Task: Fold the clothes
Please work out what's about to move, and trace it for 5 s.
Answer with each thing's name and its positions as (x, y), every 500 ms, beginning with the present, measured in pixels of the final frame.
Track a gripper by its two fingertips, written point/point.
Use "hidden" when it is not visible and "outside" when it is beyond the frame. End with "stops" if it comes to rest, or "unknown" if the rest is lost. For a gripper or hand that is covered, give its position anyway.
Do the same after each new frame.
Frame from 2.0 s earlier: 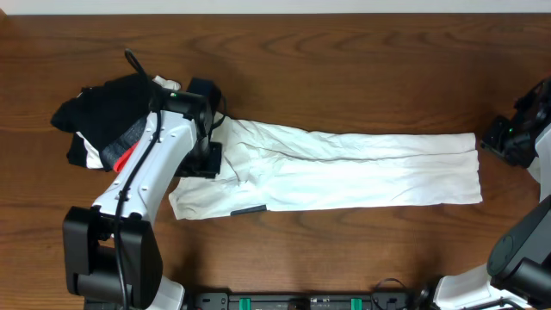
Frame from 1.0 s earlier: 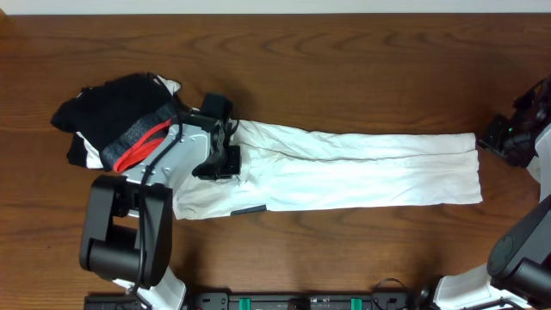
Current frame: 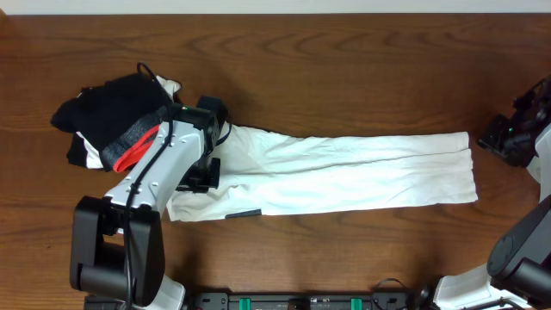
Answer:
robot's left gripper: (186, 188)/(198, 189) (206, 179)/(216, 180) (233, 181)/(246, 183) (253, 195)/(255, 195) (229, 161)/(247, 164) (248, 190)/(251, 190) (241, 198)/(244, 199) (212, 171)/(216, 172) (208, 207)/(209, 207) (211, 167)/(227, 168) (210, 168)/(227, 168)
robot's right gripper: (478, 140)/(495, 150) (478, 140)/(495, 151) (478, 141)/(494, 151) (478, 141)/(494, 151) (478, 141)/(494, 152) (477, 142)/(494, 152) (478, 141)/(494, 152) (477, 142)/(494, 152) (478, 141)/(494, 152) (467, 139)/(491, 152) (451, 151)/(469, 160)

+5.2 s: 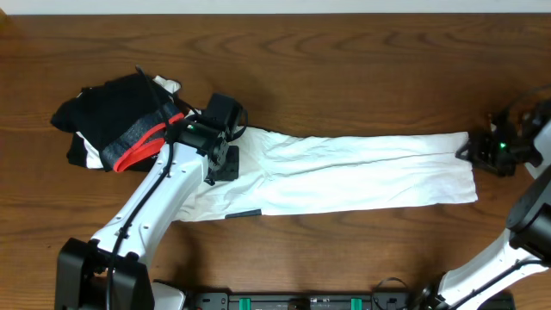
white T-shirt with black print: (311, 172) (311, 172) (322, 172) (334, 172) (342, 172) (337, 169) (321, 168) stops
robot's left gripper: (210, 167)/(227, 168) (212, 162)/(229, 164) (212, 163)/(228, 165) (212, 164)/(228, 165) (210, 164)/(226, 166) (188, 161)/(205, 161) (180, 160)/(198, 159) stops
robot's right gripper: (459, 156)/(474, 164) (460, 161)/(475, 171) (455, 161)/(467, 169) (458, 167)/(458, 167) (511, 148)/(511, 148) (444, 126)/(444, 126) (370, 144)/(370, 144) (345, 160)/(354, 158) (374, 155)/(376, 155) (358, 187)/(358, 187) (334, 171)/(334, 170)

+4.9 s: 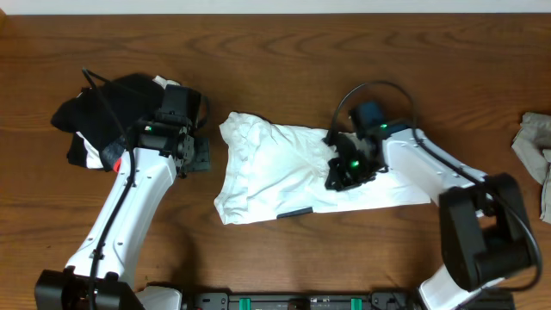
white T-shirt with black print: (318, 170) (318, 170) (318, 170) (319, 170) (312, 177) (292, 172) (302, 171) (318, 172) (333, 174) (314, 169) (254, 161)
robot's left gripper: (179, 156)/(199, 156) (205, 162)/(230, 160) (227, 165)/(250, 163) (249, 168)/(264, 167) (242, 182)/(243, 182) (224, 156)/(225, 156) (301, 152)/(302, 152) (347, 159)/(348, 159) (329, 151)/(330, 151) (249, 134)/(250, 134) (206, 127)/(207, 127)
robot's right gripper: (327, 185)/(327, 185) (382, 136)/(396, 137) (395, 141)/(408, 144) (396, 141)/(407, 144) (396, 141)/(407, 144) (396, 140)/(407, 143) (396, 141)/(407, 144) (400, 145)/(412, 148) stops

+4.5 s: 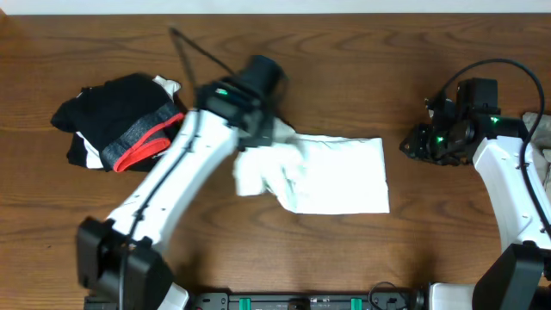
white T-shirt with black print: (314, 169) (254, 161) (287, 164) (288, 164) stops
robot's left gripper: (249, 134)/(250, 134) (206, 127)/(207, 127) (318, 151)/(322, 154) (319, 171)/(340, 185) (205, 131)/(238, 136) (167, 130)/(202, 130) stops
robot's right gripper: (401, 146)/(413, 149) (401, 146)/(413, 149) (401, 146)/(413, 149) (399, 145)/(412, 149) (322, 136)/(335, 130) (288, 160)/(297, 153) (324, 129)/(326, 128) (335, 121)/(350, 118) (297, 137)/(311, 129) (303, 126)/(310, 122) (330, 118)/(341, 114)

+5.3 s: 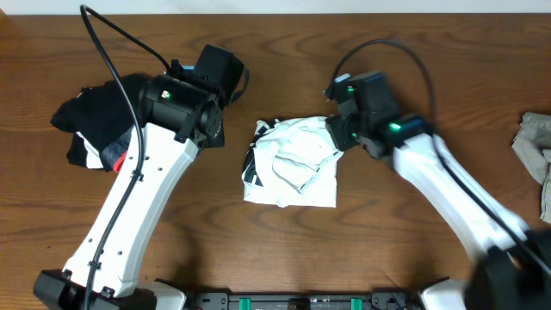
white T-shirt with black print: (291, 162) (291, 162) (291, 162) (293, 163) (295, 164) (297, 165) (297, 166) (296, 168) (298, 167) (300, 166) (303, 165)
robot's left gripper: (166, 131)/(203, 131) (165, 130)/(204, 130) (165, 130)/(204, 130) (165, 130)/(204, 130) (166, 129)/(205, 129) (166, 128)/(205, 128) (166, 127)/(206, 128) (166, 126)/(206, 127) (167, 125)/(206, 127) (167, 124)/(207, 125) (206, 155)/(241, 157)
robot's right gripper: (326, 126)/(344, 117) (291, 186)/(303, 174) (281, 196)/(290, 186) (301, 201)/(301, 201) (332, 215)/(332, 215) (356, 197)/(356, 197) (336, 177)/(348, 173) (307, 157)/(313, 155) (315, 150)/(315, 150) (338, 138)/(351, 137) (336, 168)/(347, 167)

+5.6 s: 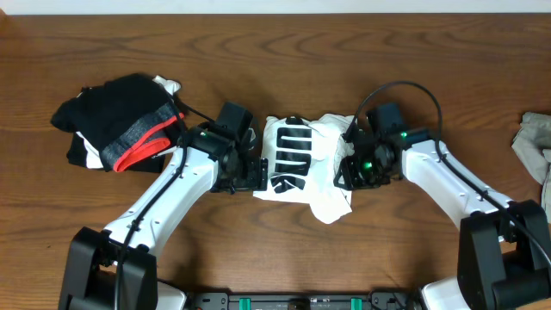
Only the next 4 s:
white T-shirt with black print: (307, 164) (309, 164) (312, 164) (313, 164) (313, 164) (307, 171) (301, 178) (297, 179) (295, 179)
robot's left gripper: (238, 181)/(268, 182) (238, 182)/(268, 182) (239, 185)/(269, 182) (263, 196)/(289, 190) (259, 200)/(276, 194) (259, 202)/(260, 202) (232, 213)/(258, 205) (243, 156)/(270, 158) (244, 159)/(269, 162)
robot's right gripper: (335, 183)/(345, 183) (330, 191)/(330, 191) (355, 189)/(355, 189) (355, 187)/(355, 187) (356, 186)/(356, 186) (361, 192)/(361, 192) (356, 183)/(365, 182) (330, 161)/(337, 162) (312, 172)/(317, 172)

